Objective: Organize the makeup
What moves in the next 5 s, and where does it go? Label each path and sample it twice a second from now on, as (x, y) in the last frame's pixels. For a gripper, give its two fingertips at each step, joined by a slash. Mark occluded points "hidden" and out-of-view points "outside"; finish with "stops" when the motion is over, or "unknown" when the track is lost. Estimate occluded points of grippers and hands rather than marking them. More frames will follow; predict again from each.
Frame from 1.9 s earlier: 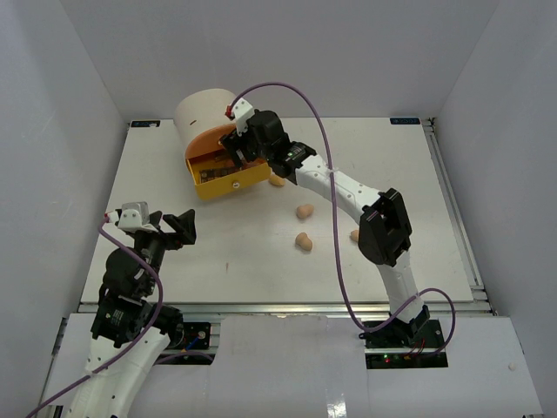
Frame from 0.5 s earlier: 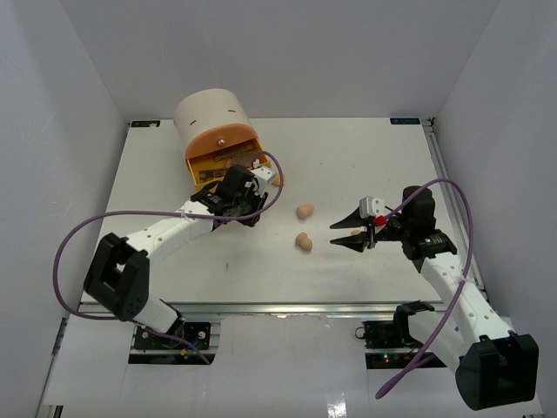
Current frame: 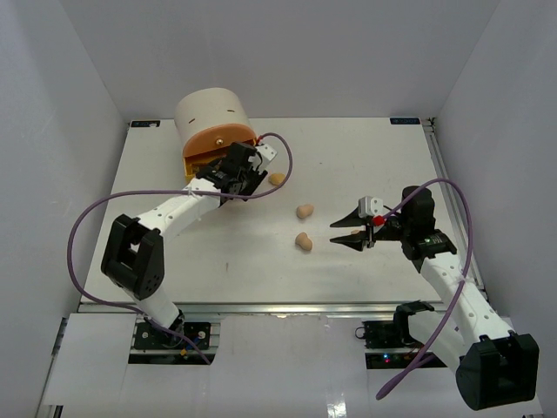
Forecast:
round cream makeup organizer: (217, 133) (208, 125) stops
yellow drawer: (223, 163) (204, 154) (206, 147) (209, 144) stops
robot's left gripper: (233, 178)/(246, 189) (211, 161)/(233, 175) (217, 157)/(239, 169) (223, 145)/(245, 154) (203, 152)/(217, 151) (206, 176)/(218, 171) (209, 174)/(218, 168) (209, 173)/(217, 166) (210, 167)/(216, 160) (213, 163)/(215, 160) (213, 179)/(216, 176)

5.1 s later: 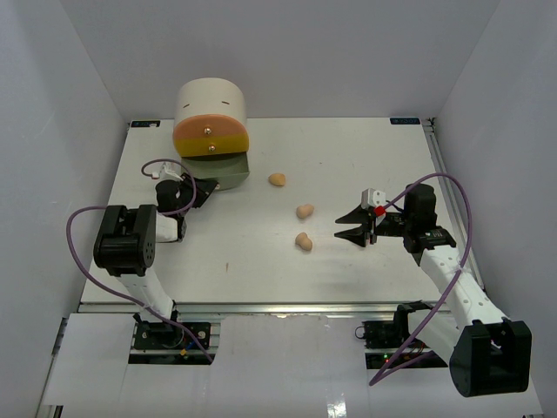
beige makeup sponge: (359, 237) (359, 237) (359, 237) (359, 237) (359, 237) (354, 231) (314, 184) (238, 159) hidden (216, 174) (216, 174)
robot's left gripper: (214, 185)/(216, 182) (211, 191)/(221, 180) (202, 185)/(216, 177) (202, 199)/(220, 200) (192, 214)/(214, 218) (184, 213)/(209, 218) (179, 212)/(206, 218) (171, 213)/(199, 219) (171, 213)/(199, 218) (188, 212)/(213, 221) (265, 243)/(284, 248)
robot's right gripper: (334, 233)/(335, 221) (334, 234)/(336, 218) (335, 229)/(339, 211) (328, 225)/(335, 211) (357, 234)/(366, 221) (360, 244)/(365, 237) (329, 199)/(329, 198) (243, 159)/(244, 158) (229, 162)/(233, 152) (238, 178)/(247, 153) (342, 213)/(348, 192)

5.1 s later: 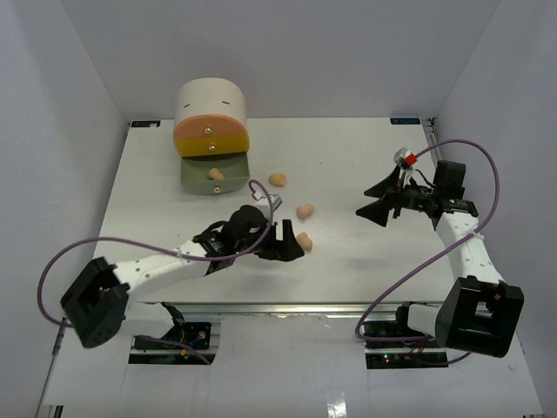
beige makeup sponge: (216, 174) (216, 174) (216, 174) (216, 174) (216, 174) (223, 169) (216, 161) hidden hidden hidden hidden
beige makeup sponge: (304, 241) (307, 241) (304, 239) (222, 180) hidden hidden hidden hidden hidden hidden hidden
robot's left gripper: (280, 248)/(302, 252) (297, 237)/(316, 235) (299, 232)/(303, 232) (216, 169)/(219, 167) (192, 168)/(209, 157) (196, 168)/(217, 159) (185, 194)/(211, 195) (178, 194)/(206, 195) (172, 193)/(201, 194) (166, 193)/(196, 193) (165, 193)/(195, 192)
robot's right gripper: (354, 210)/(362, 193) (364, 208)/(372, 192) (366, 209)/(374, 193) (366, 209)/(374, 193) (366, 209)/(374, 193) (325, 234)/(332, 212) (314, 227)/(311, 202) (302, 217)/(298, 206) (273, 202)/(273, 199) (218, 170)/(218, 160) (220, 174)/(226, 147)

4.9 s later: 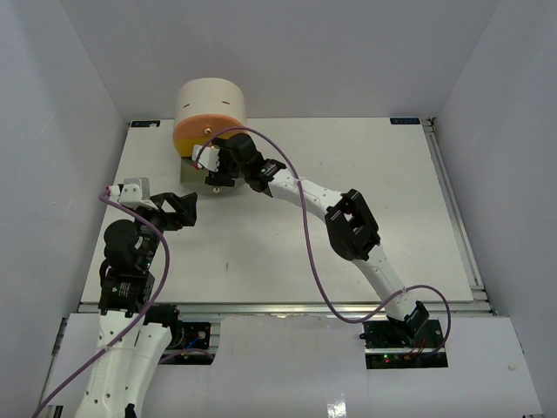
yellow drawer: (211, 145) (211, 145) (211, 145) (211, 145) (211, 145) (211, 145) (211, 145) (211, 145) (212, 144) (217, 141) (221, 138)
gray-green drawer: (215, 173) (215, 173) (215, 173) (215, 173) (215, 173) (215, 173) (215, 173) (215, 173) (216, 172) (222, 162) (225, 154)
beige makeup sponge: hidden (214, 175) (214, 175) (214, 175) (214, 175) (214, 175) (214, 175) (214, 175) (215, 173) (219, 159) hidden
tan teardrop makeup sponge: hidden (277, 179) (277, 179) (279, 174) (246, 156) (226, 170) (226, 170) (226, 170) (227, 168) (230, 155) hidden
robot's left gripper: (165, 193)/(195, 192) (166, 193)/(195, 193) (166, 193)/(196, 193) (166, 193)/(196, 193) (167, 193)/(196, 192) (169, 194)/(198, 192) (200, 203)/(207, 201) (213, 219)/(214, 218) (210, 204)/(211, 201) (213, 190)/(218, 172) (216, 179)/(221, 160)
robot's right gripper: (217, 174)/(222, 149) (251, 161)/(262, 138) (272, 178)/(284, 164) (277, 177)/(278, 175) (234, 150)/(235, 147) (224, 171)/(233, 151) (275, 188)/(275, 184) (333, 207)/(333, 207) stops

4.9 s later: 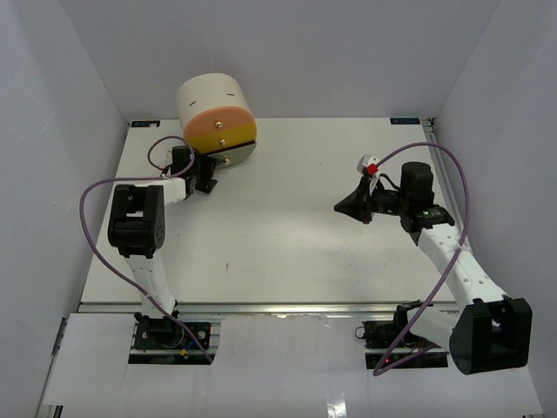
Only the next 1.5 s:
robot's left gripper: (216, 180)/(221, 161) (216, 173)/(219, 154) (208, 171)/(210, 153) (202, 158)/(217, 149)
robot's right gripper: (334, 207)/(334, 207) (334, 207)/(334, 207) (336, 206)/(336, 206) (349, 206)/(365, 188)

